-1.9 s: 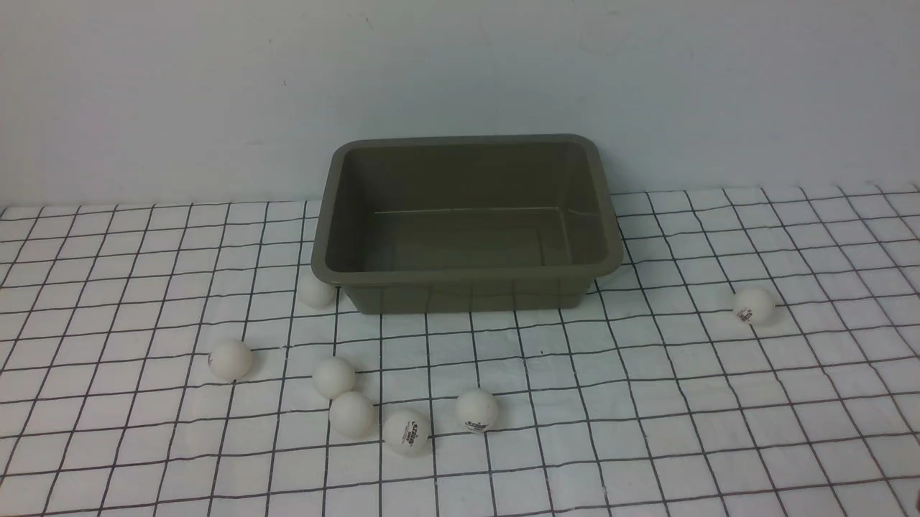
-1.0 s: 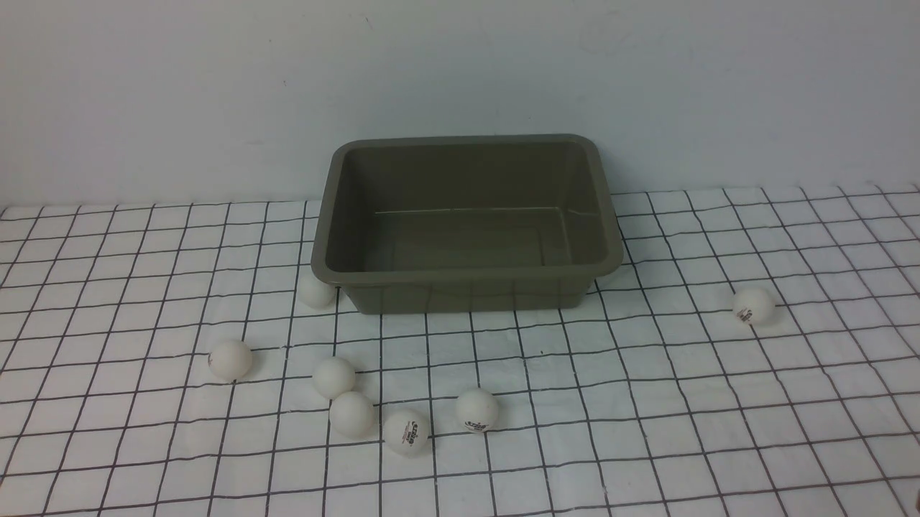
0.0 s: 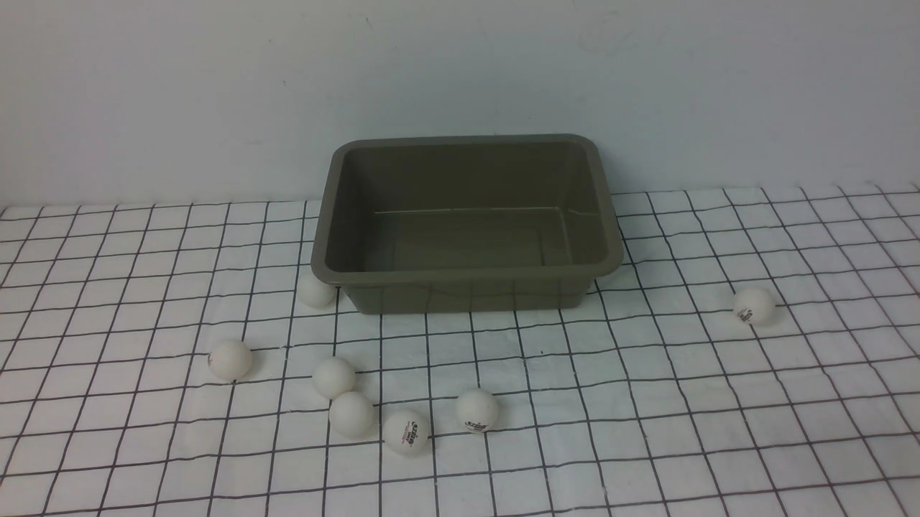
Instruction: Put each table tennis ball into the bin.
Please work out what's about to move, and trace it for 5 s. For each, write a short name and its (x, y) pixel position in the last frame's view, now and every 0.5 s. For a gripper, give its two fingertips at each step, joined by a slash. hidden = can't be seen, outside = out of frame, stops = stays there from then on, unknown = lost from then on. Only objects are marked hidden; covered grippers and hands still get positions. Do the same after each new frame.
white table tennis ball: (755, 304) (755, 304) (755, 304) (755, 304) (755, 304) (755, 304) (755, 304) (755, 304) (755, 304) (756, 304) (715, 193)
robot's left gripper: outside (0, 482)/(0, 482) outside outside outside (83, 419)/(83, 419) (165, 338)/(169, 339) (113, 287)/(142, 296) (103, 286)/(133, 295) stops
robot's right gripper: outside outside outside (854, 174)/(854, 174) (779, 140)/(779, 140) (775, 146)/(775, 146) (780, 218)/(783, 217) (757, 223)/(795, 216) (728, 297)/(773, 289) (730, 310)/(767, 304) (725, 245)/(761, 240)

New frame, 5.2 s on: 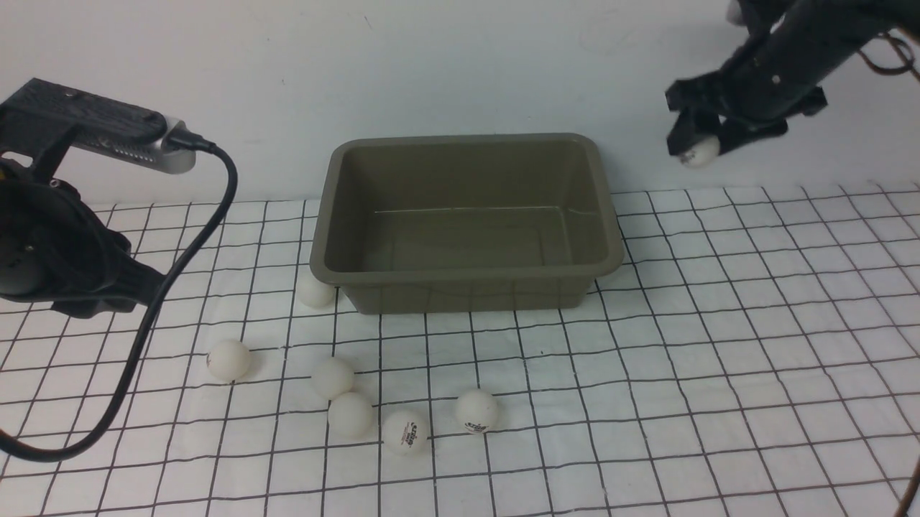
white table tennis ball: (699, 148) (545, 214) (517, 253) (493, 231) (468, 210) (456, 209) (443, 211) (433, 213) (430, 213) (433, 214) (438, 214)
white table tennis ball: (230, 360) (230, 360) (230, 360) (230, 360) (230, 360) (227, 360) (224, 359) (223, 353) (231, 296) (321, 207) (391, 219)
robot's left gripper: (102, 286)/(132, 295) (96, 286)/(127, 295) (93, 269)/(129, 281) (150, 323)/(216, 340) (194, 340)/(248, 352) (208, 348)/(252, 357) (219, 347)/(251, 353) (217, 349)/(249, 355) (206, 295)/(239, 302) (334, 177)/(365, 188) (394, 208)/(422, 221)
robot's right gripper: (657, 140)/(691, 141) (520, 212)/(551, 204) (512, 205)/(557, 191) outside outside outside outside outside outside outside outside

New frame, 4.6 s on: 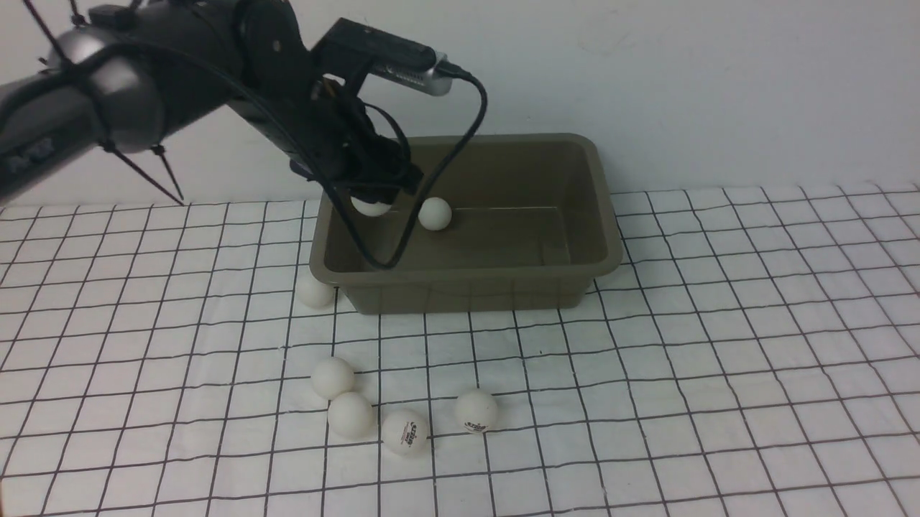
white table tennis ball: (371, 197) (398, 228) (425, 259) (452, 259) (480, 254) (491, 252) (488, 251) (477, 251) (465, 251) stops
white table tennis ball: (333, 378) (333, 378) (333, 378) (333, 378) (333, 378) (333, 378) (331, 378) hidden hidden hidden (369, 223)
robot's left gripper: (373, 185)/(403, 197) (393, 209)/(426, 225) (369, 172)/(410, 194) (188, 205)/(238, 214) (284, 335)/(329, 347) (304, 350)/(347, 365) (309, 365)/(351, 380) (320, 365)/(351, 375) (263, 316)/(298, 331) (343, 189)/(376, 199) (369, 215)/(404, 227)

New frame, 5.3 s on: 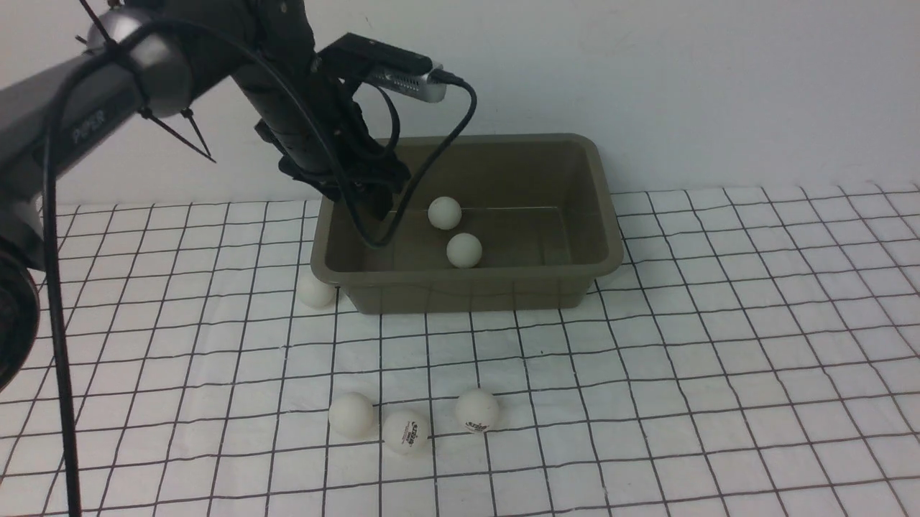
white table tennis ball: (351, 415) (351, 415) (351, 415) (351, 415) (351, 415) (349, 414) (342, 383) (362, 279) (385, 211) (389, 211) (380, 208)
robot's left gripper: (352, 193)/(388, 208) (284, 226)/(326, 245) (296, 381)/(337, 396) (323, 405)/(361, 420) (335, 395)/(380, 413) (338, 402)/(382, 420) (342, 401)/(372, 414) (360, 203)/(393, 216) (400, 213)/(431, 224) (378, 186)/(417, 202) (322, 313)/(364, 331)

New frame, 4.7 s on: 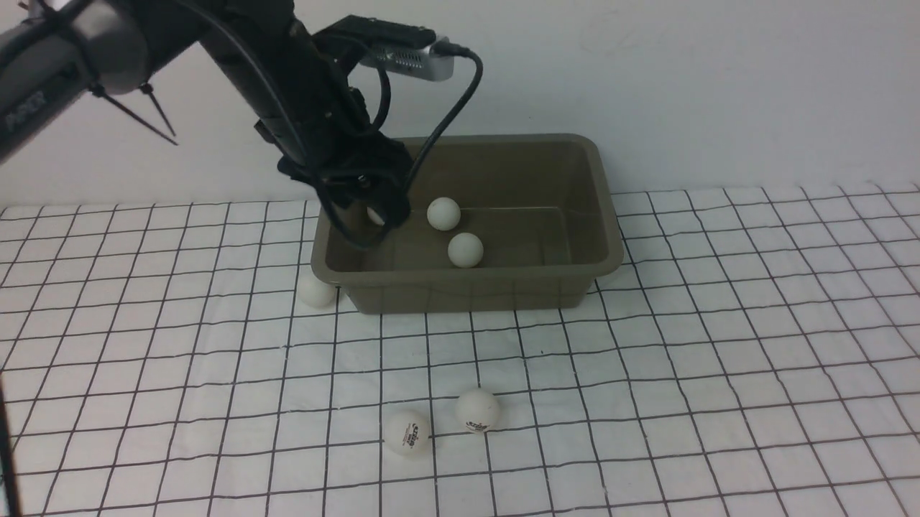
white table tennis ball: hidden hidden hidden hidden (429, 281) (430, 281) (432, 280) (440, 278) (450, 276) hidden (471, 281)
white table tennis ball: (407, 432) (407, 432) (407, 432) hidden hidden hidden hidden hidden (382, 240) (383, 262) (383, 278)
robot's left gripper: (362, 196)/(404, 211) (326, 378)/(368, 397) (379, 400)/(416, 432) (384, 416)/(422, 446) (398, 424)/(427, 446) (372, 282)/(401, 309) (429, 182)/(456, 207) (412, 207)/(441, 231) (401, 146)/(414, 156) (182, 157)/(182, 157) (145, 252)/(145, 252)
robot's right gripper: outside outside outside outside outside outside outside outside outside (787, 265)/(788, 264) (575, 367)/(576, 366)

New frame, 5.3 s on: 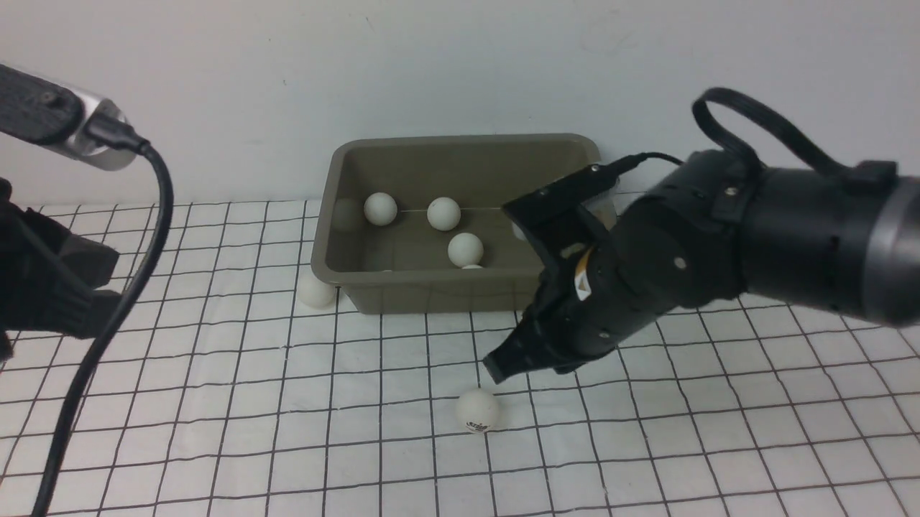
white table tennis ball: (471, 281) (473, 280) hidden hidden hidden (481, 279) (482, 279) hidden (440, 282) stops
white table tennis ball: (385, 284) hidden (433, 283) (426, 282) (421, 281) (418, 281) (415, 281) (407, 283) stops
white table tennis ball: (477, 411) (477, 411) (477, 411) (474, 407) (451, 268) (464, 185) (526, 221) (551, 219) (551, 204) stops
robot's left gripper: (109, 261)/(110, 261) (32, 293)/(33, 293) outside outside outside (28, 307)/(28, 307) (33, 283)/(33, 283) outside outside outside outside
robot's right gripper: (542, 353)/(543, 352) (470, 379)/(502, 365) (457, 425)/(510, 400) (451, 428)/(494, 409) (345, 284)/(384, 271) (473, 189)/(507, 177) (480, 239)/(519, 228) (491, 232)/(531, 219) (543, 80)/(589, 60) outside outside

